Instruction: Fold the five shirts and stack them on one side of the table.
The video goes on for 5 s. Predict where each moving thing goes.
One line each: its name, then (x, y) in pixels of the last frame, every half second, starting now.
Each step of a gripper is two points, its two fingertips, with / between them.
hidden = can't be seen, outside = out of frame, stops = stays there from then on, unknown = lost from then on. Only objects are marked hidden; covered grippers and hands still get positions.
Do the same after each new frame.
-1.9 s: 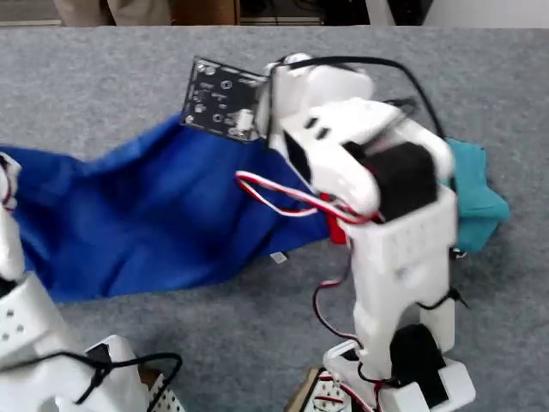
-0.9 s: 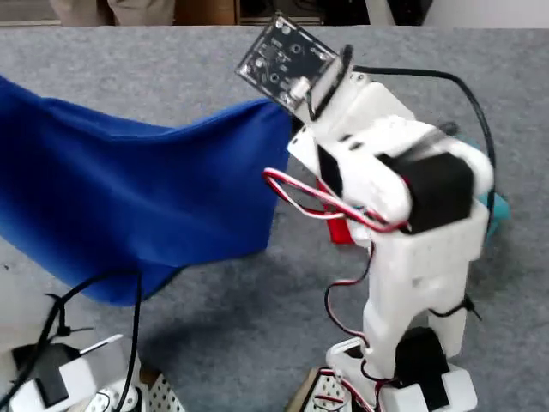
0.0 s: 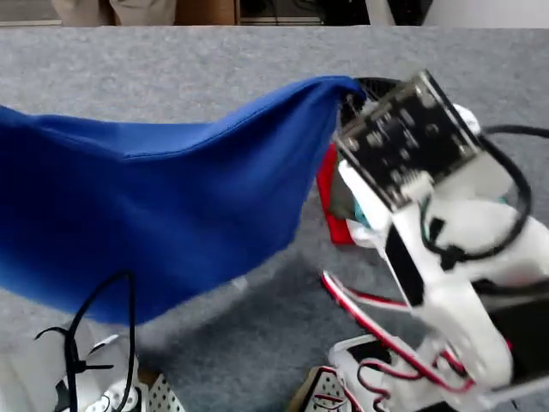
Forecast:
blue printed shirt: (142, 196) (138, 199) (118, 173) (117, 185) (116, 197) (113, 216) (112, 224) (112, 224) (112, 218) (112, 212) (112, 211)
left gripper: outside outside outside outside outside outside (3, 280)/(6, 284) (15, 312)/(19, 317) outside outside outside
right gripper: (350, 93)/(356, 83) (331, 84)/(339, 75) (289, 53)/(293, 48) (268, 74)/(272, 70) (246, 95)/(250, 92) (248, 165)/(252, 161) (258, 217)/(262, 214) (254, 225)/(258, 221) (250, 182)/(254, 179) (245, 139)/(250, 136) (246, 136)/(250, 133)

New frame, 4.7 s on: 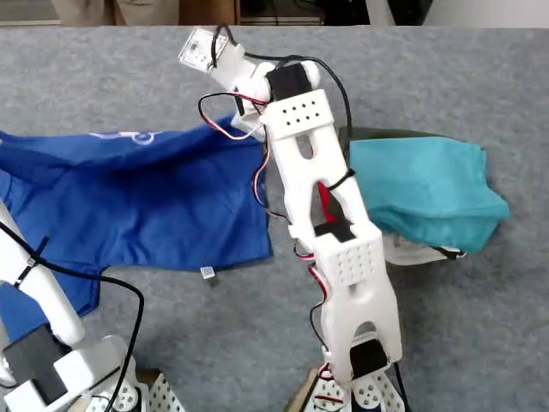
blue printed shirt: (112, 209) (112, 213) (112, 217) (112, 219) stops
left gripper: outside outside (15, 258)/(20, 262) (19, 276)/(23, 280) (22, 294)/(27, 298) (26, 312)/(30, 316) (31, 312)/(37, 314) (35, 312)/(47, 310) (26, 309)/(58, 300) (16, 296)/(51, 302) (15, 291)/(43, 307)
right gripper: (244, 122)/(248, 118) (247, 146)/(251, 142) (256, 190)/(261, 186) (260, 203)/(264, 200) (263, 217)/(268, 213) (267, 230)/(271, 227) (266, 233)/(271, 229) (267, 237)/(272, 231) (269, 240)/(278, 225) (272, 240)/(285, 218) (274, 239)/(287, 215)

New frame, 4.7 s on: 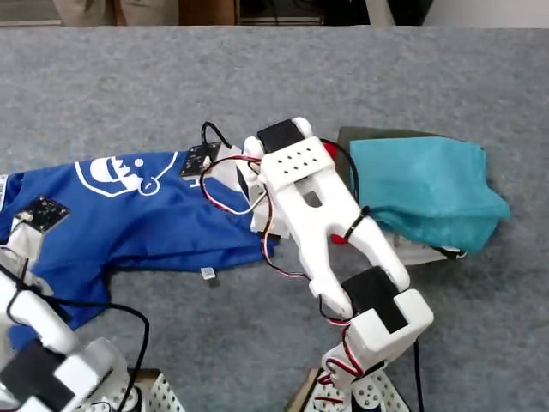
blue printed shirt: (112, 223) (112, 223) (112, 221) (112, 218) (112, 215) (115, 210) (118, 206) stops
left gripper: (12, 290)/(45, 306) (18, 292)/(42, 308) (17, 285)/(34, 297) (15, 275)/(26, 283) (13, 265)/(17, 269) (17, 237)/(21, 241) (17, 214)/(26, 217) (4, 210)/(31, 215) (0, 213)/(26, 222) (1, 211)/(26, 214) (1, 209)/(26, 207)

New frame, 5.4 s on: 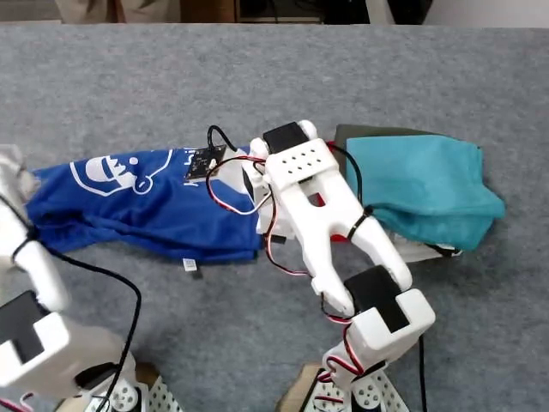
left gripper: (2, 208)/(26, 201) (24, 230)/(38, 227) (45, 212)/(51, 212) (54, 194)/(58, 194) (65, 195)/(73, 191) (19, 201)/(36, 191) (2, 212)/(13, 204) (1, 210)/(8, 202) (6, 211)/(12, 205) (4, 207)/(8, 203) (1, 206)/(5, 202)
right gripper: (277, 242)/(291, 217) (277, 242)/(291, 217) (277, 242)/(291, 217) (277, 242)/(291, 217) (276, 241)/(290, 216) (253, 208)/(271, 188) (232, 187)/(248, 171) (230, 179)/(242, 167) (246, 168)/(254, 160) (251, 159)/(259, 153) (247, 173)/(257, 165)

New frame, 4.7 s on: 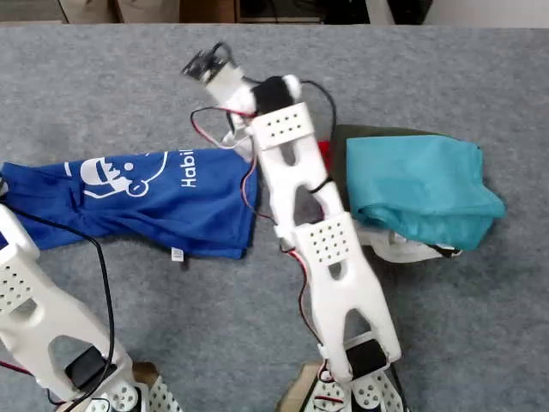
left gripper: (0, 203)/(3, 200) (1, 207)/(6, 203) (2, 211)/(9, 207) (3, 215)/(11, 210) outside outside outside outside outside outside (43, 165)/(48, 163)
right gripper: (247, 157)/(256, 150) (248, 184)/(258, 174) (248, 211)/(260, 198) (249, 239)/(262, 222) (265, 210)/(280, 196) (266, 208)/(282, 194) (266, 209)/(281, 195) (266, 209)/(281, 195) (266, 209)/(281, 195) (266, 209)/(281, 195) (271, 208)/(287, 194)

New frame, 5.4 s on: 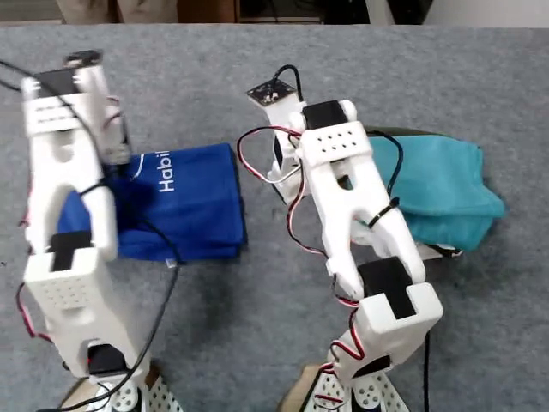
blue printed shirt: (150, 204) (174, 206) (176, 206) (178, 207) (178, 207) (178, 207) (178, 207) (178, 207) (177, 207) (184, 201) (259, 168)
left gripper: (118, 172)/(123, 171) (204, 173)/(209, 173) (214, 176)/(221, 176) (211, 173)/(248, 176) (88, 187)/(114, 183) (45, 216)/(65, 201) (29, 225)/(49, 212) stops
right gripper: (289, 203)/(307, 192) (292, 203)/(310, 191) (297, 201)/(315, 191) (297, 203)/(316, 194) (310, 226)/(331, 216) (261, 256)/(287, 247) (226, 246)/(252, 241) (206, 230)/(229, 230) (211, 229)/(217, 227) (224, 197)/(230, 195) (295, 150)/(301, 148)

